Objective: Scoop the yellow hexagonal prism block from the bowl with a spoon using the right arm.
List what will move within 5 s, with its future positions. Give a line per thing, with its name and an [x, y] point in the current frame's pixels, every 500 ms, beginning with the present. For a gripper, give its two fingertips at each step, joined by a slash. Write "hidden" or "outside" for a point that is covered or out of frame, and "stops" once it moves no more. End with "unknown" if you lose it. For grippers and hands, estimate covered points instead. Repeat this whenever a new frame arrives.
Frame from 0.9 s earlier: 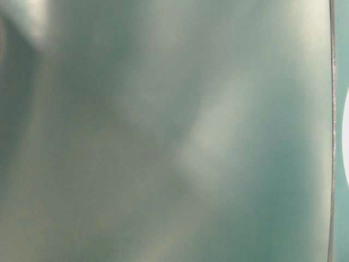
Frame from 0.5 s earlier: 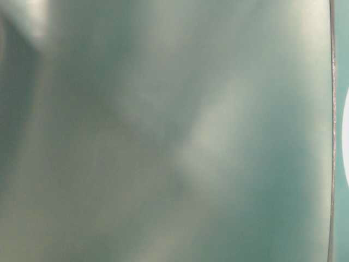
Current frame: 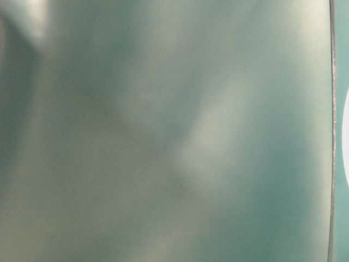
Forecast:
red plastic spoon: hidden hidden hidden hidden hidden hidden hidden [328, 41] [336, 46] [342, 61] [346, 59]
black robot gripper: outside outside outside outside outside outside outside [297, 9]/[299, 5] [319, 30]/[319, 33] [330, 52]/[330, 56] [343, 52]/[343, 56]

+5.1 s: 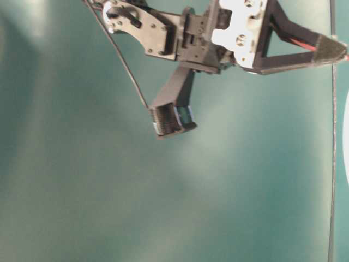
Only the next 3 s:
red plastic spoon: [347, 58] [344, 71] [347, 115] [346, 128] [339, 142] [222, 142] [183, 126]
yellow hexagonal prism block: hidden hidden hidden hidden hidden [219, 172] [181, 149]
black robot gripper: [346, 51]/[346, 55] [348, 67]/[348, 71] [346, 110]/[345, 108] [340, 120]/[340, 118] [325, 130]/[327, 127] [205, 112]/[210, 108] [171, 95]/[179, 92]

